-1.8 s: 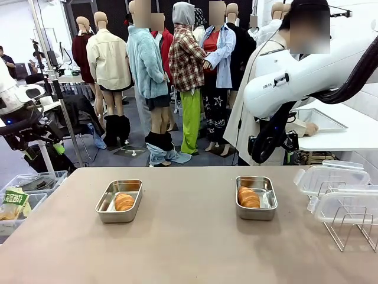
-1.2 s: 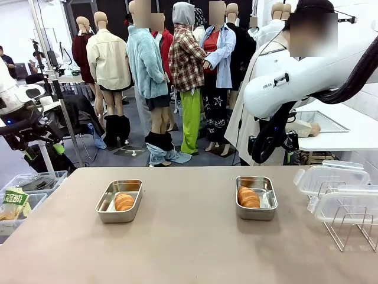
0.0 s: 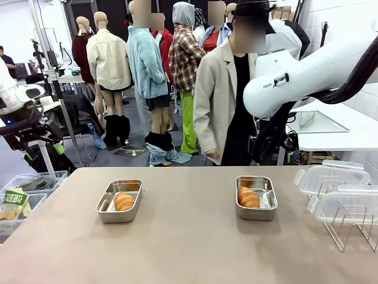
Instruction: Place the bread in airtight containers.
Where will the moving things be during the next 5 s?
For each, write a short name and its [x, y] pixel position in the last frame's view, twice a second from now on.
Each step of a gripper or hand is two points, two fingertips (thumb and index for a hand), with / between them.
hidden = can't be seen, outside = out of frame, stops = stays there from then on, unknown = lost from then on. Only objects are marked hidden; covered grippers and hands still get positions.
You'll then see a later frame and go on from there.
human hand on the left: [217, 154]/[217, 159] [184, 161]/[183, 166] [180, 167]/[178, 172] [175, 172]/[172, 179] [166, 176]/[164, 183] [159, 179]/[157, 186] outside outside outside outside outside
robot's right gripper: [286, 162]/[259, 164] [286, 162]/[259, 164] [286, 162]/[259, 164] [286, 162]/[259, 164] [286, 162]/[259, 164] [286, 162]/[259, 164] [294, 159]/[268, 165] [308, 153]/[284, 162] [308, 153]/[284, 162] [311, 152]/[289, 161] [312, 151]/[294, 163]

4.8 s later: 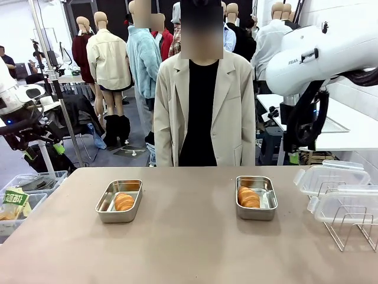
clear plastic clip lid: [348, 206] [348, 206] [348, 206] [348, 206] [348, 206] [348, 206] [348, 206] [348, 206] [349, 205] [349, 204] [347, 191]
robot's right gripper: [311, 152]/[293, 163] [312, 151]/[294, 163] [312, 151]/[295, 163] [313, 151]/[296, 163] [316, 150]/[305, 162] [343, 159]/[350, 173] [337, 178]/[353, 192] [334, 186]/[347, 202] [336, 190]/[347, 207] [340, 195]/[345, 203] [341, 196]/[342, 197]

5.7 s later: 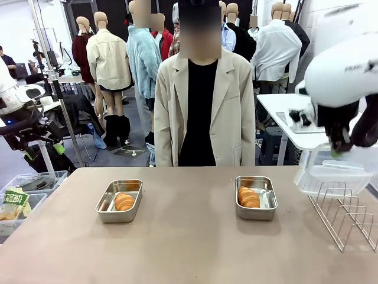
clear plastic clip lid: [340, 164] [294, 113] [271, 94] [263, 97] [255, 99] [247, 115] [235, 120] [229, 117] [225, 119] [219, 127] [212, 138]
human hand on the right: outside [236, 143]/[236, 148] [243, 133]/[242, 138] [253, 118]/[252, 122] [263, 102]/[262, 105] [252, 118]/[252, 121] [241, 122]/[241, 126] [236, 120]/[235, 123] [232, 121]/[231, 124] [227, 129]/[224, 132] [223, 138]/[222, 143]
robot's right gripper: [334, 151]/[335, 153] [288, 96]/[289, 98] [255, 96]/[256, 97] [249, 96]/[249, 97] [250, 96]/[252, 98] [266, 85]/[275, 93] [296, 100]/[310, 110] [317, 128]/[330, 140] [316, 137]/[329, 150] stops

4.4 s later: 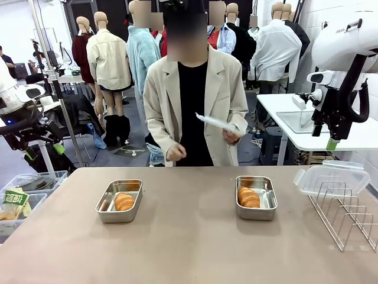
clear plastic clip lid: [220, 124] [214, 136] [207, 147] [185, 161] [152, 178] [119, 195] stops
human hand on the left: [185, 154]/[182, 157] [189, 151]/[185, 155] [193, 149]/[188, 153] [173, 159]/[167, 164] [138, 178]/[129, 182] [103, 197]/[92, 200] [107, 196]/[94, 203] [112, 194]/[96, 208] [115, 200]/[101, 210] [118, 206]/[106, 213] [121, 212]/[110, 216]
human hand on the right: [228, 127]/[224, 130] [224, 136]/[222, 141] [219, 146]/[221, 151] [198, 159]/[202, 165] [167, 174]/[172, 181] [135, 189]/[142, 197] [129, 192]/[135, 201] [121, 195]/[126, 207] [122, 190]/[125, 201] [123, 185]/[124, 196] [124, 180]/[123, 190]

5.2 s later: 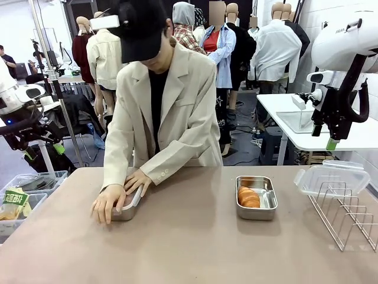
clear plastic clip lid: [333, 179] [333, 179] [333, 179] [333, 179] [333, 179] [333, 179] [333, 179] [332, 179] [333, 177] [332, 167] [320, 114]
human hand on the left: [118, 211]/[109, 223] [138, 153]/[132, 156] outside outside outside outside outside outside outside outside outside
human hand on the right: [125, 179]/[123, 189] [193, 150]/[194, 155] outside outside outside outside outside outside outside outside [240, 163]/[243, 168]
robot's right gripper: [316, 138]/[329, 150] [316, 138]/[329, 150] [316, 138]/[329, 150] [316, 138]/[329, 150] [316, 138]/[329, 150] [313, 151]/[326, 163] [310, 161]/[322, 176] [310, 169]/[320, 181] [314, 173]/[317, 177] [318, 165]/[319, 166] [313, 112]/[314, 113]

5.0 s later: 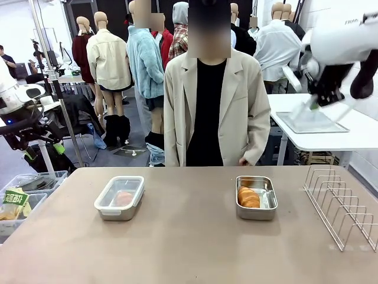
clear plastic clip lid: [320, 114] [274, 99] [259, 97] [260, 100] [257, 106] [246, 111] [240, 119] [236, 128] [232, 138] [240, 155] [257, 176]
human hand on the left: outside outside outside outside outside outside outside outside [222, 133]/[227, 137] [229, 147]/[228, 154] [241, 172]/[230, 182]
human hand on the right: [240, 163]/[243, 168] [262, 121]/[265, 124] [266, 104]/[264, 106] [267, 103]/[266, 105] [261, 108]/[263, 111] [249, 113]/[251, 117] [241, 119]/[244, 123] [235, 125]/[239, 130] [230, 131]/[234, 136] [244, 147]/[250, 154] [270, 170]/[280, 180]
robot's right gripper: [313, 112]/[314, 113] [265, 94]/[266, 95] [247, 96]/[247, 98] [250, 96]/[250, 98] [281, 89]/[289, 98] [307, 108]/[326, 121] [314, 119]/[333, 134] stops

